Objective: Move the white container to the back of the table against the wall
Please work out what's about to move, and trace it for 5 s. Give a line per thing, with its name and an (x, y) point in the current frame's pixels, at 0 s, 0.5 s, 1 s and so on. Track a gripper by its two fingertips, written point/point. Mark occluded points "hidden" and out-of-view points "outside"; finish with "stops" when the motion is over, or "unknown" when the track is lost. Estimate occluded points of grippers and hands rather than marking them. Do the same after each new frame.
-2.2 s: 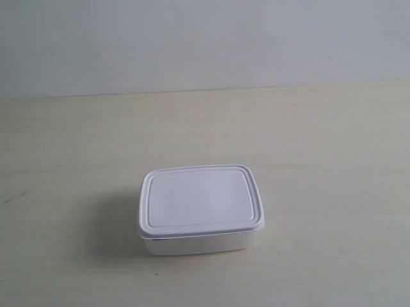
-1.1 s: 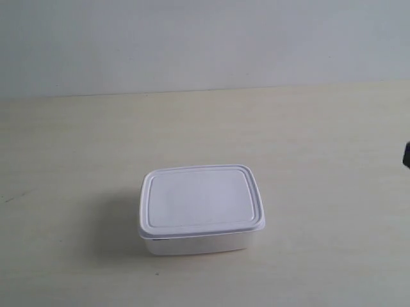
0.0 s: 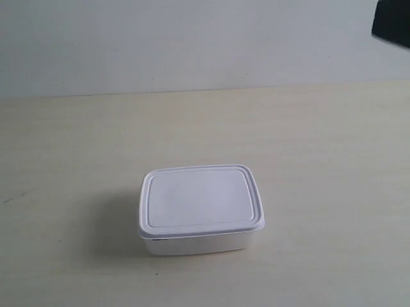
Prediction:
white lidded container: (201, 210) (201, 210) (201, 210) (201, 209) (202, 207) (205, 202) (208, 196) (211, 190) (215, 178) (215, 162) (217, 140)
left gripper: outside outside (136, 221)/(130, 190) (166, 225)/(164, 215) (168, 222)/(166, 212) (173, 214)/(171, 205) (186, 213)/(184, 204) (200, 212)/(198, 203) (210, 202)/(208, 194) (208, 179)/(206, 171) (214, 151)/(213, 145)
right gripper: outside (322, 235)/(299, 201) (257, 242)/(253, 227) (232, 215)/(234, 202) (228, 210)/(232, 199) (228, 204)/(232, 194) (231, 197)/(234, 186) (233, 189)/(237, 179) (231, 174)/(236, 165) (212, 161)/(215, 152) (215, 141)/(218, 132)

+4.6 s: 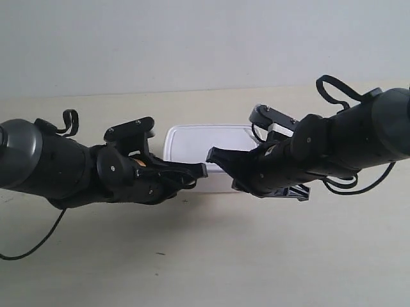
white lidded container: (215, 159) (217, 135) (216, 122) (215, 110) (217, 104) (216, 100) (214, 96) (212, 93) stops
left gripper: (207, 174)/(205, 166) (216, 146)/(215, 139) (218, 133)/(216, 127) (219, 120)/(218, 114) (222, 125)/(221, 118) (195, 130)/(193, 123) (144, 160)/(143, 150) (92, 209)/(90, 197) (83, 202)/(80, 189) (64, 178)/(60, 164) outside
right gripper: (207, 159)/(210, 150) (217, 136)/(220, 128) (212, 120)/(216, 113) (208, 104)/(212, 97) (204, 100)/(208, 93) (199, 97)/(203, 90) (197, 94)/(200, 87) (197, 92)/(199, 85) (197, 85)/(199, 78) (208, 70)/(210, 62) outside

